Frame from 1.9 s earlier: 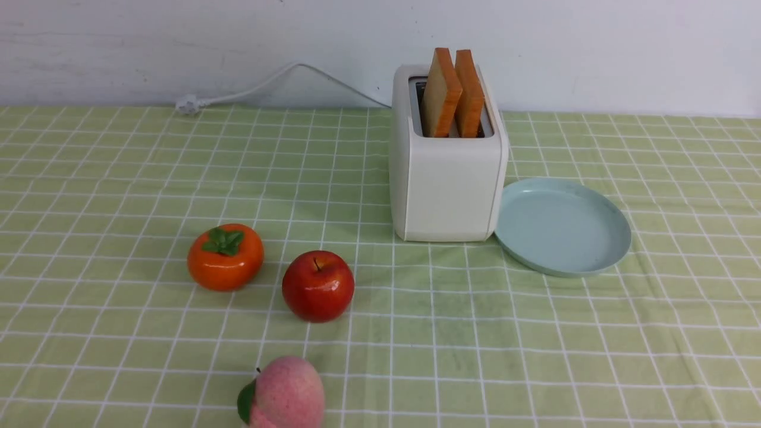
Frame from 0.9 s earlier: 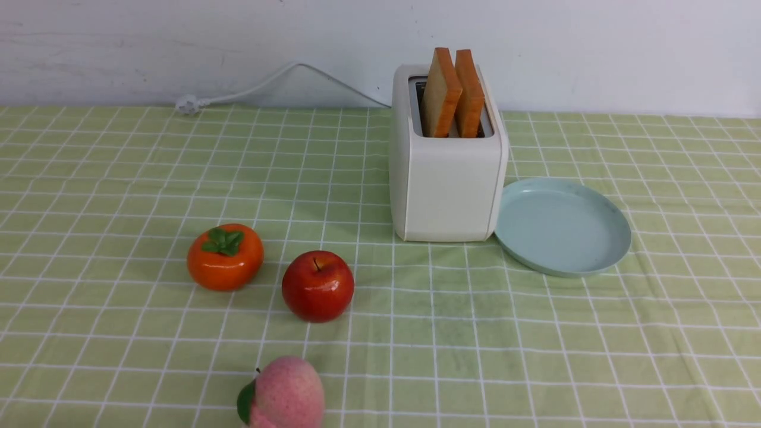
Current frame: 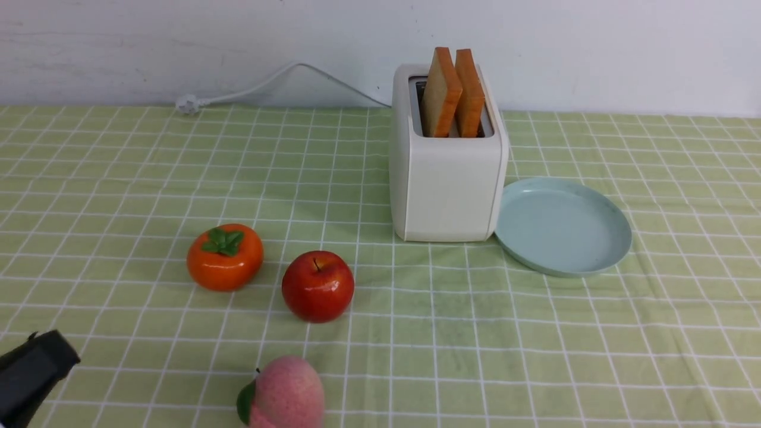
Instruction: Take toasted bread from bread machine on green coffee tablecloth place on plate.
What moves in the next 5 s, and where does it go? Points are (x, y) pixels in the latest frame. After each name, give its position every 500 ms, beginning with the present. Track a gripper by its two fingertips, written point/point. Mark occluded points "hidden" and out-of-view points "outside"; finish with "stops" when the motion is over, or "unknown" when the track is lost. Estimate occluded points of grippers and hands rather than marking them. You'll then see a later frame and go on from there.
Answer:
toasted bread slice: (442, 97) (442, 97) (442, 97) (443, 97) (441, 97) (435, 78) (482, 27) (638, 137) (622, 180) (609, 195) (586, 223)
robot's left gripper: (61, 343)/(61, 343) (176, 126)/(176, 126) (403, 109)/(404, 109) (425, 107)/(468, 120) (423, 99)/(456, 108) (430, 95)/(437, 97) outside (627, 132)/(636, 135) (617, 147)/(625, 150) (601, 176)/(610, 178) (568, 164)/(608, 171)

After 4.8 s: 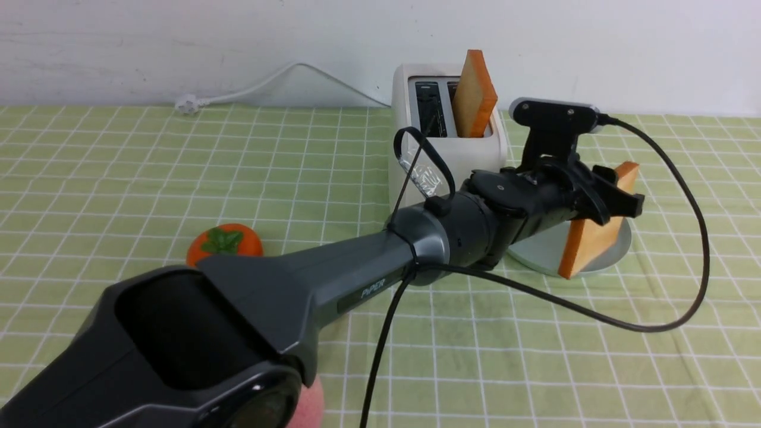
toasted bread slice: (599, 220) (567, 227) stops
toasted bread slice: (476, 97) (476, 97) (476, 97) (476, 97) (476, 97) (475, 97) (501, 87) (638, 33) (587, 124) (565, 173) (563, 202)
robot's left gripper: (585, 173)/(615, 179) (568, 143)/(606, 152) (581, 18)/(581, 18) (358, 62)/(358, 62) (212, 259)/(212, 259) (213, 288)/(213, 288) (214, 288)/(214, 288) (222, 292)/(222, 292) (267, 318)/(267, 318) stops
robot's right gripper: outside outside outside (724, 287)/(726, 286) (501, 79)/(516, 78) (466, 78)/(505, 82) (464, 98)/(475, 99) outside (592, 137)/(600, 142) (557, 170)/(569, 180) (668, 156)/(709, 167)

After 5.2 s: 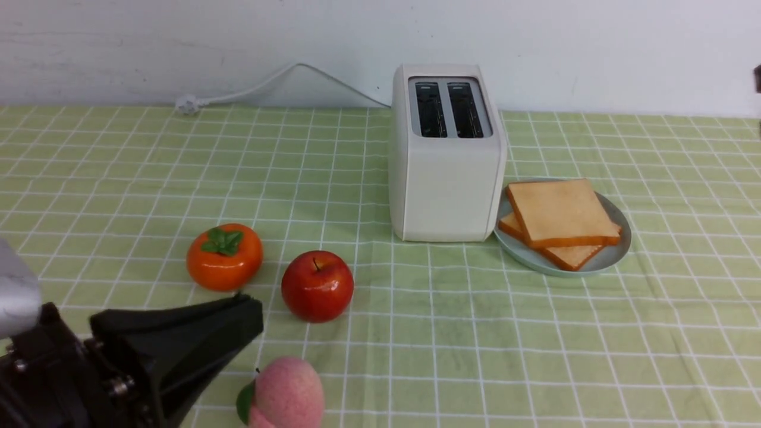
robot's left gripper: (252, 308)/(252, 308) (104, 342)/(104, 342) (103, 344)/(104, 345) (103, 343)/(105, 346) (103, 344)/(106, 347) (103, 343)/(106, 347) (102, 341)/(106, 345) outside (83, 389)/(83, 389) outside outside

